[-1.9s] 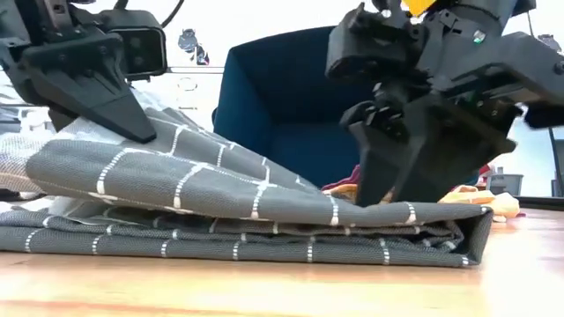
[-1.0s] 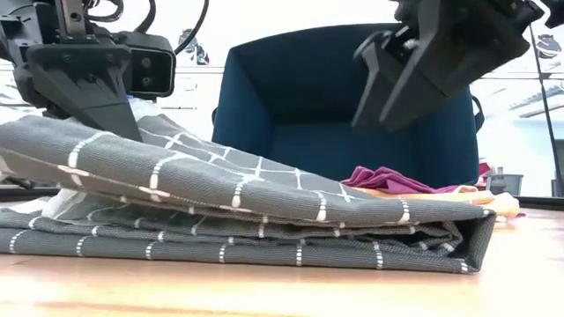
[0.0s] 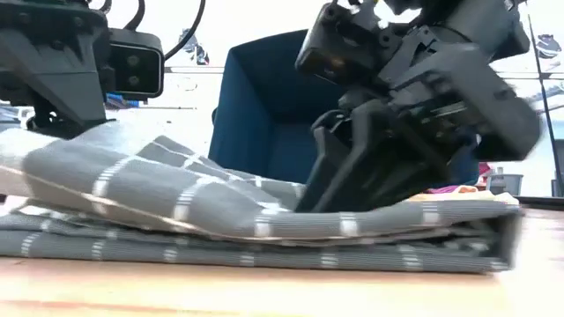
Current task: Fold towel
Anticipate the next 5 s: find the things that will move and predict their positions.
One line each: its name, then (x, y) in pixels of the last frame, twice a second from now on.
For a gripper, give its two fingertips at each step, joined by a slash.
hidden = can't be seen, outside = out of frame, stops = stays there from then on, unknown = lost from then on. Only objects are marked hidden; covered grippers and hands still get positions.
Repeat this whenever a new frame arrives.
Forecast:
gray checked towel: (234, 210) (289, 214) (320, 217) (319, 217) (318, 211) (296, 218) (291, 220) stops
robot's left gripper: (103, 180)/(94, 127) (112, 171)/(85, 119) outside (242, 86)/(215, 48) (233, 199)/(208, 186) (205, 222)/(167, 212) (241, 57)/(211, 26) (232, 132)/(235, 134) (225, 140)/(233, 140) (210, 133)/(218, 135) (205, 129)/(214, 130)
robot's right gripper: (320, 247)/(303, 231) (426, 247)/(390, 230) (351, 189)/(331, 187) (295, 161)/(292, 162) (300, 155)/(303, 155) (384, 129)/(385, 125) (430, 90)/(431, 90) (494, 109)/(495, 110) (491, 146)/(499, 146) (478, 160)/(488, 162) (472, 156)/(481, 159)

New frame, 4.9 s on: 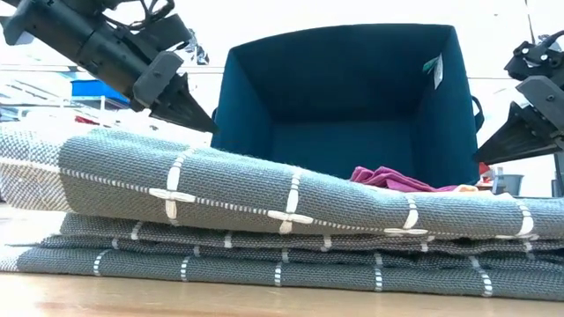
gray checked towel: (291, 220) (291, 220) (291, 220) (291, 220) (291, 220) (291, 220) (287, 227) (287, 228) (300, 203) stops
orange checked towel: (423, 201) (423, 201) (431, 201) (437, 201) (438, 201) (438, 201) (464, 202) (502, 204) hidden hidden hidden
magenta cloth: (407, 185) (407, 185) (412, 185) (417, 186) (418, 186) (418, 186) (441, 185) (476, 183) hidden hidden hidden
navy and white striped fabric basket: (345, 119) (345, 119) (346, 118) (335, 107) (321, 104) (316, 105) (312, 96) (312, 82) (316, 79) (316, 79) (321, 87)
robot's left gripper: (207, 129)/(215, 130) (202, 130)/(212, 132) (178, 137)/(189, 143) (195, 134)/(206, 135) (193, 98)/(202, 104) (174, 49)/(182, 57) (172, 6)/(178, 5) outside outside outside (198, 11)/outside
robot's right gripper: (475, 161)/(485, 163) (468, 156)/(478, 158) (473, 171)/(475, 171) (465, 120)/(465, 120) (462, 79)/(462, 79) (463, 73)/(463, 73) (467, 40)/(467, 40) outside outside outside (527, 8)/(497, 34)

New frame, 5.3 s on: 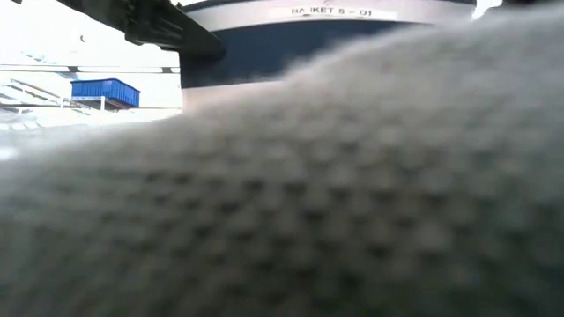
gray checked towel: (300, 203) (300, 203) (300, 203) (300, 203) (300, 203) (300, 203) (300, 207) (300, 211) (300, 211) (300, 211) (295, 215)
orange checked towel: hidden hidden hidden hidden hidden hidden hidden hidden (441, 70) (427, 63) (378, 67)
navy and white striped fabric basket: (326, 95) (332, 93) (339, 90) (344, 88) (344, 88) (344, 88) (342, 90) (335, 102) (334, 104) (334, 104) hidden
robot's left gripper: (224, 52)/(219, 49) outside (224, 37)/(218, 28) (230, 23)/(219, 7) outside outside (186, 7)/outside (198, 37)/(150, 12) (212, 50)/(176, 30) (208, 56)/(171, 39) (210, 59)/(174, 45)
robot's right gripper: (457, 71)/(448, 77) (490, 51)/(466, 59) outside/(550, 115) outside/(514, 98) outside/(533, 101) outside outside (522, 199)/(518, 197) (479, 23)/(476, 28) outside (392, 40)/(391, 51)

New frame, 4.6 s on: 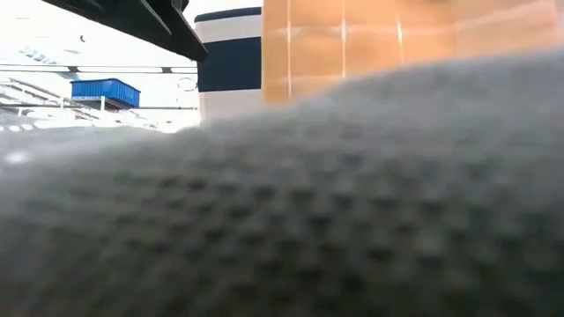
gray checked towel: (300, 211) (293, 216) (288, 214) (286, 211) (283, 274) (317, 241) (333, 224) (335, 224) (337, 223) (341, 221) (344, 220)
orange checked towel: (423, 62) (366, 68) (307, 86) (282, 97) (275, 176) (351, 190) (374, 182) stops
magenta cloth: hidden hidden (220, 48) (220, 48) (253, 95) (328, 150) (361, 156) (366, 155) (369, 155) (379, 157) (381, 142)
robot's left gripper: (207, 57)/(170, 42) (210, 59)/(174, 45) (218, 65)/(188, 54) (219, 67)/(192, 56) (219, 68)/(193, 56) (227, 74)/(206, 64) (250, 47)/(231, 33) (296, 75)/(275, 66) (308, 64)/(287, 43) (316, 60)/(302, 38) (346, 60)/(343, 38)
robot's right gripper: outside (378, 41)/(376, 54) outside/(340, 62) outside/(334, 57) (425, 232)/(347, 221) (406, 249)/(378, 233) (383, 102)/(363, 102) (520, 162)/(483, 153) (488, 217)/(466, 199) (466, 225)/(464, 224) (442, 162)/(441, 161)

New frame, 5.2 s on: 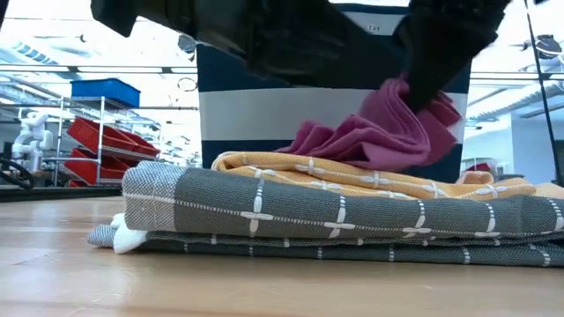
gray checked towel: (344, 220) (344, 220) (344, 220) (344, 220) (344, 220) (344, 220) (344, 220) (344, 220) (340, 221) (331, 224) (322, 227)
magenta cloth: (381, 134) (370, 123) (364, 123) (357, 121) (352, 116) (344, 104) (342, 91) (349, 99) (346, 118) (343, 137) (339, 155)
robot's left gripper: (380, 75)/(394, 62) (365, 44)/(399, 24) (339, 77)/(372, 73) (341, 87)/(370, 84) (336, 87)/(366, 83) (313, 91)/(332, 98) (309, 61)/(313, 66) (296, 80)/(296, 81) (279, 98)/(279, 99) (256, 143)/(255, 144) (233, 173)/(218, 181)
robot's right gripper: (406, 119)/(406, 119) (382, 96)/(382, 96) (369, 95)/(369, 95) (369, 95)/(369, 95) (349, 89)/(349, 89) (370, 62)/(370, 62) (413, 61)/(413, 61) (428, 69)/(428, 69) (430, 109)/(430, 109) (490, 181)/(479, 180) (558, 184)/(482, 173)

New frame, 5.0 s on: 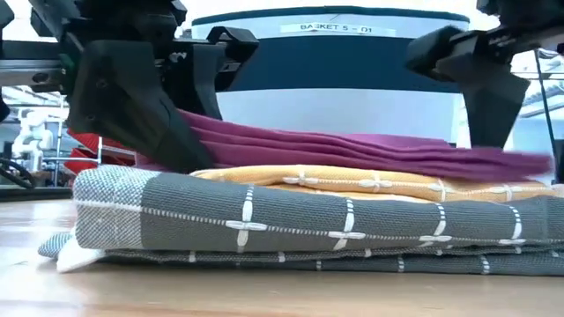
gray checked towel: (322, 227) (322, 228) (322, 228) (319, 227) (304, 220) (289, 213) (291, 202) (296, 191) (309, 188) (323, 190) (330, 197)
orange checked towel: (370, 188) (370, 189) (370, 190) (365, 190) (341, 191) (318, 192) (314, 182) (316, 169) (332, 166) (351, 169) (360, 177)
magenta cloth: (339, 155) (333, 156) (327, 157) (318, 160) (297, 166) (277, 171) (281, 167) (291, 160) (308, 158) (324, 162) (338, 166)
robot's left gripper: (233, 173)/(218, 181) (264, 146)/(218, 163) (242, 123)/(119, 88) (267, 116)/(168, 104) (271, 186)/(172, 221) (289, 176)/(254, 202) (299, 168)/(291, 196) (273, 200)/(269, 244) (247, 184)/(239, 235) (236, 209)/(230, 232) (236, 218)/(235, 225)
robot's right gripper: (558, 184)/(482, 173) outside/(465, 115) outside/(418, 127) (543, 311)/(406, 226) (424, 266)/(377, 213) (360, 233)/(355, 224) (315, 211)/(315, 207) (307, 171)/(308, 169) (352, 189)/(352, 186) (366, 193)/(365, 190) (388, 204)/(382, 197)

